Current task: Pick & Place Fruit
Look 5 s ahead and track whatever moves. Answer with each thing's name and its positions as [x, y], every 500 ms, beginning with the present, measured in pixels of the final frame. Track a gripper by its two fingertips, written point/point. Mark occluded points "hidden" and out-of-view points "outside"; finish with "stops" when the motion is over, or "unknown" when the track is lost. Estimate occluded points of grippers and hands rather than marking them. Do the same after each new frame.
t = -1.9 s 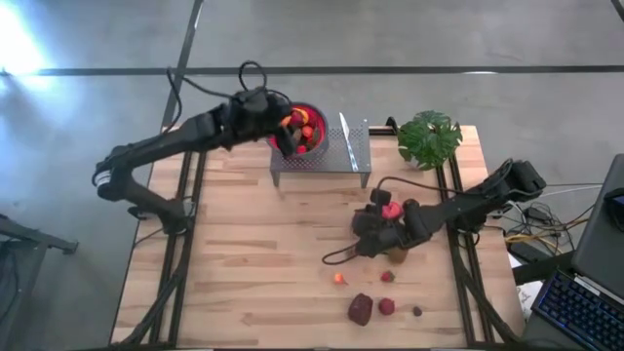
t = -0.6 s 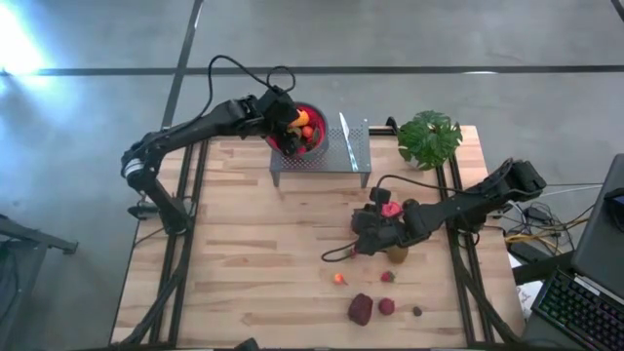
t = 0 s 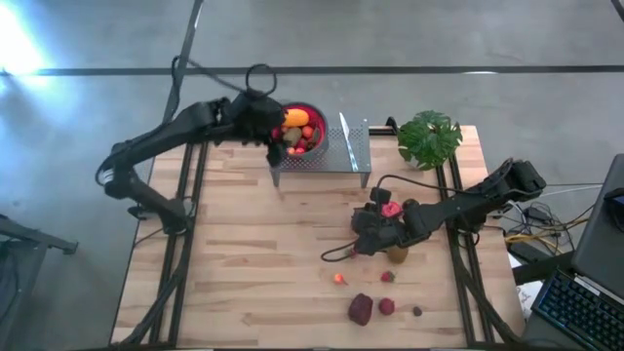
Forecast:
robot's left gripper: [281, 126]/[290, 141] [288, 164]/[292, 182] [284, 191]/[285, 209] [283, 199]/[283, 216] [283, 199]/[283, 217] [283, 199]/[283, 217] [283, 200]/[283, 217] [283, 201]/[282, 218] [283, 203]/[283, 220] [299, 220]/[297, 239] [331, 236]/[328, 255]
robot's right gripper: [352, 216]/[354, 210] [349, 220]/[350, 215] [345, 242]/[346, 238] [342, 259]/[343, 252] [342, 266]/[344, 255] [346, 264]/[349, 251] [350, 258]/[353, 247] [351, 257]/[352, 249] [346, 259]/[347, 251] [342, 251]/[344, 242] [341, 248]/[342, 239]

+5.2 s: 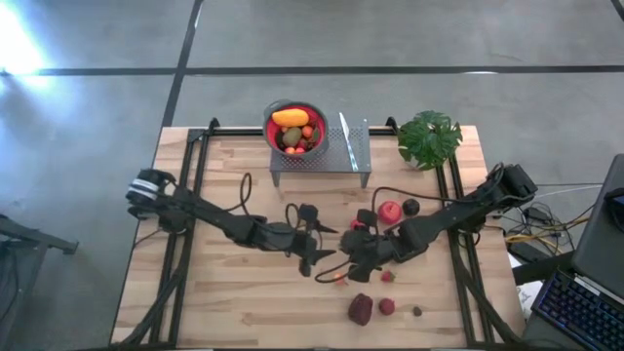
dark green fruit: [345, 243] [343, 244] [343, 244] [343, 244] [340, 239] [335, 226] [319, 176] [310, 143] [311, 139] stops
robot's left gripper: [337, 233]/[336, 251] [342, 238]/[340, 257] [342, 240]/[340, 252] [341, 243]/[341, 247] [341, 245]/[341, 245] [339, 237]/[339, 237] [326, 177]/[326, 177] [306, 126]/[306, 126] [303, 129]/[304, 131] [293, 120]/[299, 132] [276, 135]/[281, 147]
robot's right gripper: [341, 248]/[342, 239] [339, 249]/[340, 239] [339, 249]/[340, 239] [338, 247]/[340, 238] [338, 247]/[340, 238] [346, 248]/[349, 230] [353, 245]/[358, 227] [354, 243]/[358, 227] [355, 242]/[359, 227] [354, 237]/[357, 226] [357, 220]/[357, 220]

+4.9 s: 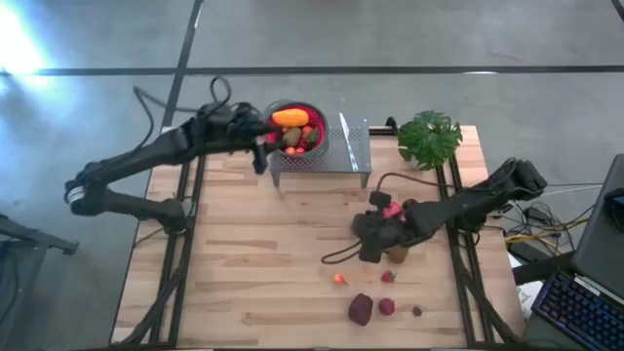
robot's left gripper: [281, 129]/[286, 141] [261, 161]/[263, 173] [260, 177]/[261, 188] [261, 182]/[262, 192] [260, 189]/[262, 199] [263, 190]/[264, 200] [294, 224]/[293, 237] [325, 244]/[324, 258] [333, 258]/[331, 271] [340, 270]/[338, 283] [340, 274]/[337, 286]
robot's right gripper: [356, 224]/[356, 222] [376, 205]/[376, 204] [404, 189]/[404, 188] stops

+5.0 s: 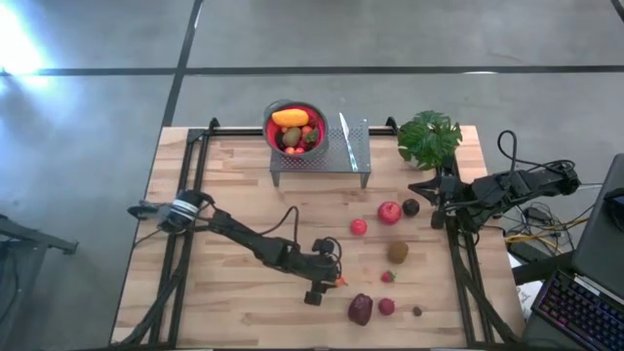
small orange-red fruit: [339, 279] [339, 280] [338, 278] [333, 243] [320, 177] [300, 135] hidden hidden [295, 149] stops
robot's left gripper: [340, 274]/[337, 286] [341, 275]/[339, 288] [341, 278]/[339, 285] [339, 250]/[339, 259] [311, 137]/[316, 145] [292, 117]/[298, 123] [297, 130]/[303, 137] [293, 126]/[302, 137] [284, 130]/[293, 141] [290, 170]/[299, 183] [291, 195]/[298, 209]
robot's right gripper: [408, 188]/[408, 187] [408, 188]/[408, 187] [408, 188]/[408, 187] [408, 188]/[408, 187] [407, 188]/[408, 187] [408, 188]/[408, 187] [408, 188]/[408, 188] [408, 188]/[408, 188] [408, 188]/[408, 188] [406, 190]/[406, 189] [391, 202]/[391, 200]

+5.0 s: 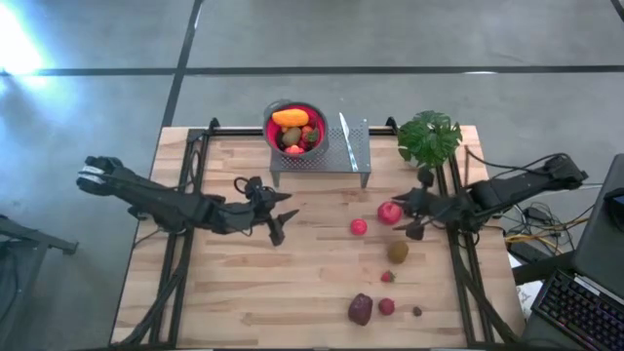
small red apple: [358, 227] [358, 227] [358, 227] [358, 231] [358, 236] [358, 241] [359, 244] [356, 248] [354, 252] [345, 252] [332, 253]
robot's left gripper: [291, 195]/[298, 209] [290, 212]/[296, 226] [290, 215]/[294, 229] [290, 215]/[294, 230] [290, 215]/[294, 230] [292, 221]/[294, 238] [317, 224]/[316, 238] [344, 228]/[341, 239] [350, 228]/[347, 243] [330, 220]/[330, 237] [315, 220]/[317, 237]
robot's right gripper: [391, 202]/[391, 200] [372, 222]/[375, 206] [361, 235]/[365, 216] [356, 237]/[359, 219] [354, 236]/[356, 221] [353, 254]/[350, 239] [358, 256]/[353, 240] [358, 256]/[353, 240] [357, 252]/[352, 236] [360, 248]/[358, 238] [344, 251]/[345, 237]

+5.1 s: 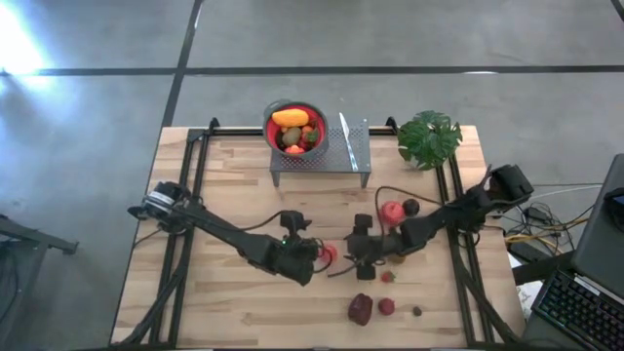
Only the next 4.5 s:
small red apple: [329, 253] [329, 254] [329, 254] [330, 256] [331, 258] [331, 259] [331, 259] [322, 222] [305, 161] [293, 120]
robot's left gripper: [311, 221]/[313, 238] [318, 243]/[319, 263] [323, 243]/[324, 262] [323, 244]/[324, 263] [328, 250]/[329, 269] [332, 251]/[332, 269] [333, 251]/[333, 268] [329, 242]/[330, 259] [306, 150]/[315, 167] [291, 116]/[302, 129]
robot's right gripper: [344, 256]/[343, 241] [343, 266]/[341, 247] [342, 264]/[340, 248] [341, 264]/[339, 249] [342, 264]/[340, 250] [338, 268]/[336, 257] [337, 266]/[336, 258] [349, 263]/[347, 253] [346, 259]/[345, 253] [346, 258]/[344, 254]

